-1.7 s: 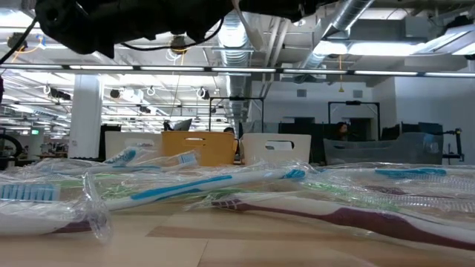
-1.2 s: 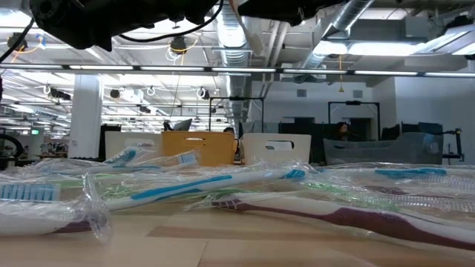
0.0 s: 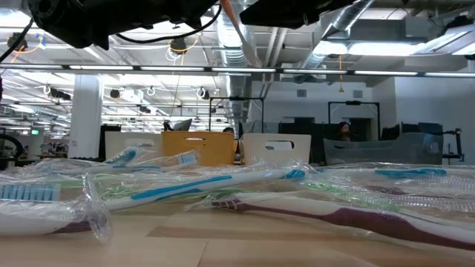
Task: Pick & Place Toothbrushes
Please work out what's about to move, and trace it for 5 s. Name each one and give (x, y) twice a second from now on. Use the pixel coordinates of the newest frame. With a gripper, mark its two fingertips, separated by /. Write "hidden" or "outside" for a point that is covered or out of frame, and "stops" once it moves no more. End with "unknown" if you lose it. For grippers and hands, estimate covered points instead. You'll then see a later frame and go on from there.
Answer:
first wrapped orange toothbrush: (237, 25) (212, 29) (186, 34) (171, 40) (170, 50) (158, 63) (153, 72) (149, 80) (146, 88) (145, 94) (145, 101)
robot's left gripper: outside outside outside (187, 18)/(187, 18) (180, 51)/(180, 52) (164, 69)/(164, 70) (159, 78)/(159, 79) (153, 88)/(152, 88) (155, 91)/(154, 92) (153, 95)/(152, 95) (151, 107)/(150, 107)
robot's right gripper: (242, 22)/(243, 24) (263, 25)/(268, 19) (290, 22)/(298, 7) (291, 23)/(300, 8) (291, 23)/(300, 8) (286, 30)/(294, 16) (283, 38)/(290, 24) (283, 38)/(289, 25) (279, 45)/(285, 32) stops

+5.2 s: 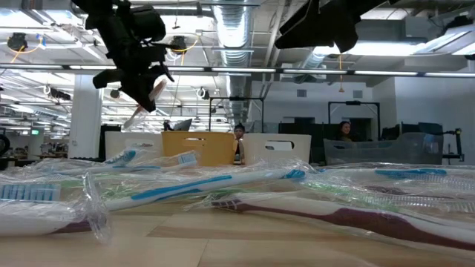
first wrapped orange toothbrush: (145, 104) (145, 117) (141, 125) hidden hidden hidden hidden hidden hidden hidden hidden
robot's left gripper: (151, 110)/(150, 111) (148, 127)/(147, 127) (146, 131)/(144, 132) (142, 132)/(139, 133) (147, 123)/(142, 125) (177, 62)/(173, 62) (182, 45)/(179, 41) (181, 33)/(177, 28) (182, 32)/(178, 26) (181, 41)/(177, 36) (175, 63)/(171, 58)
robot's right gripper: (276, 47)/(281, 35) (278, 51)/(283, 39) (278, 50)/(283, 39) (278, 52)/(283, 40) (279, 53)/(283, 41) (291, 85)/(291, 85) (327, 108)/(317, 113) (346, 132)/(341, 133) (369, 193)/(360, 185) (369, 202)/(365, 197) (367, 197)/(367, 197)

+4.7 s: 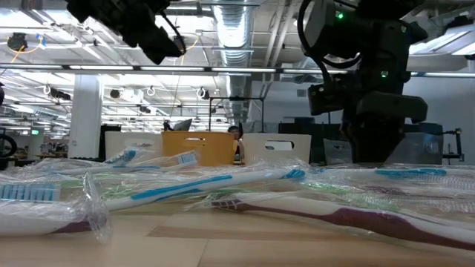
wrapped white and purple toothbrush: hidden hidden (370, 147) (363, 101) (359, 66) (368, 76) (374, 97) (382, 124) (386, 144) hidden hidden
robot's right gripper: (367, 200)/(365, 199) (371, 189)/(371, 189) (381, 159)/(381, 159) (377, 111)/(377, 111) (379, 57)/(379, 57) (380, 76)/(380, 76) (386, 105)/(386, 105) (396, 130)/(396, 130) (405, 149)/(405, 149) (395, 154)/(398, 152) (402, 120)/(407, 117)

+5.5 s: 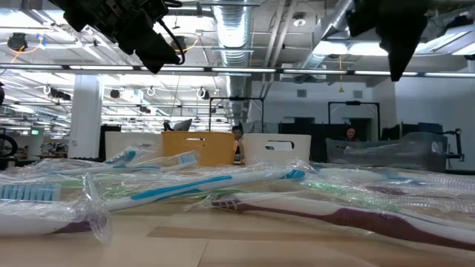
robot's left gripper: (177, 61)/(173, 55) (167, 82)/(163, 77) (171, 78)/(167, 73) (191, 46)/(188, 40) (200, 20)/(197, 13) (201, 14)/(198, 9) (201, 13)/(198, 8) (200, 17)/(197, 12) stops
robot's right gripper: (396, 79)/(396, 81) (454, 52)/(450, 59) outside outside outside outside outside outside outside outside outside

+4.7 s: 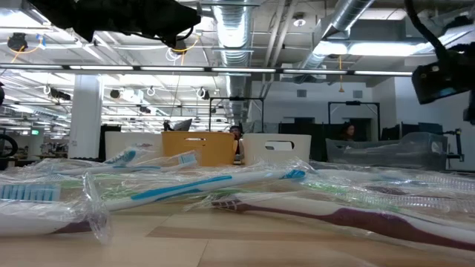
second wrapped orange toothbrush: hidden (434, 160) (347, 49) (317, 18) (283, 10) (265, 11) (246, 12) (233, 23) (228, 33) (225, 39) (191, 26)
robot's left gripper: (200, 18)/(196, 14) (200, 17)/(196, 12) (209, 26)/(203, 21) (227, 33)/(219, 27) (228, 0)/outside outside outside outside outside (225, 2)/(225, 1) outside
robot's right gripper: outside outside (346, 55)/(346, 56) (308, 14)/(308, 14) outside outside outside (227, 17)/(227, 17) (224, 27)/(225, 28) (231, 37)/(239, 43) (309, 35)/(322, 43)

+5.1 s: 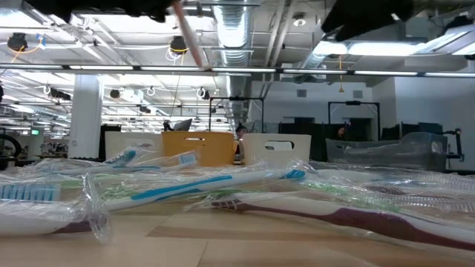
second wrapped orange toothbrush: (183, 22) (160, 33) (152, 61) (150, 87) (146, 107) hidden hidden hidden hidden hidden hidden
robot's left gripper: outside (159, 22)/(159, 22) (160, 67)/(160, 68) (151, 93)/(150, 94) (152, 113)/(150, 114) (147, 131)/(146, 131) (145, 146)/(142, 147) (146, 144)/(139, 147) (144, 127)/(136, 132) (148, 71)/(142, 75) (103, 69)/(84, 70)
robot's right gripper: (323, 33)/(336, 41) (330, 35)/(344, 43) (328, 39)/(342, 46) (329, 39)/(343, 45) (327, 43)/(341, 48) (326, 44)/(340, 48) (328, 47)/(342, 51) stops

